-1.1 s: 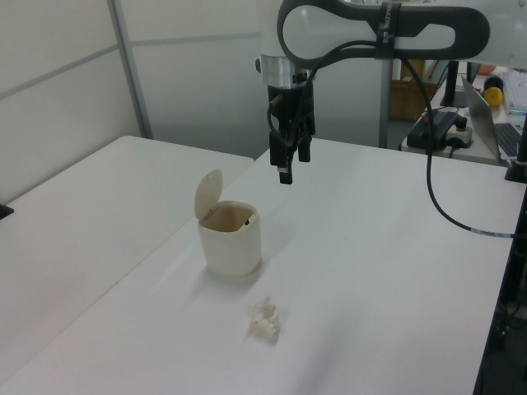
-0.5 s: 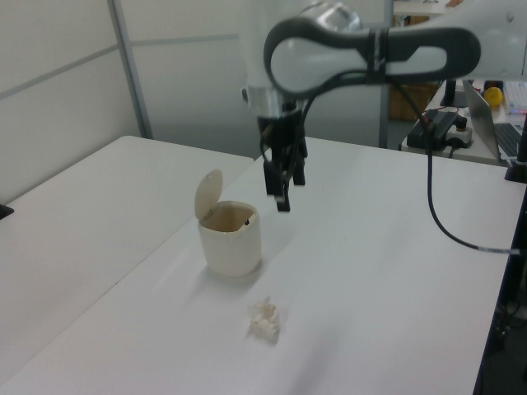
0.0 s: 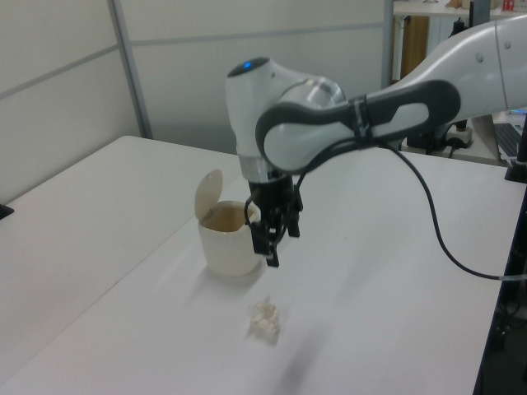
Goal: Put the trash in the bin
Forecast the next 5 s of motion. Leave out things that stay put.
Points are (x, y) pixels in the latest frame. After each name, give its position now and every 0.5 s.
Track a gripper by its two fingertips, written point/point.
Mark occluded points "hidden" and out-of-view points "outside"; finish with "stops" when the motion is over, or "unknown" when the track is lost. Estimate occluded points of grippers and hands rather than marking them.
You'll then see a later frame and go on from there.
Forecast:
crumpled white tissue: (265, 319) (265, 319) (265, 319) (265, 319) (261, 308) (248, 253) (248, 196) (244, 201) (231, 237) stops
gripper: (295, 236)/(275, 263) (295, 267)/(276, 297) (286, 295)/(266, 328) (283, 305)/(264, 336) (269, 308)/(260, 321) (249, 255)/(241, 263) (256, 189)/(248, 194) (254, 184)/(237, 191) (253, 180)/(219, 194) (279, 175)/(249, 195) (326, 140)/(305, 162)

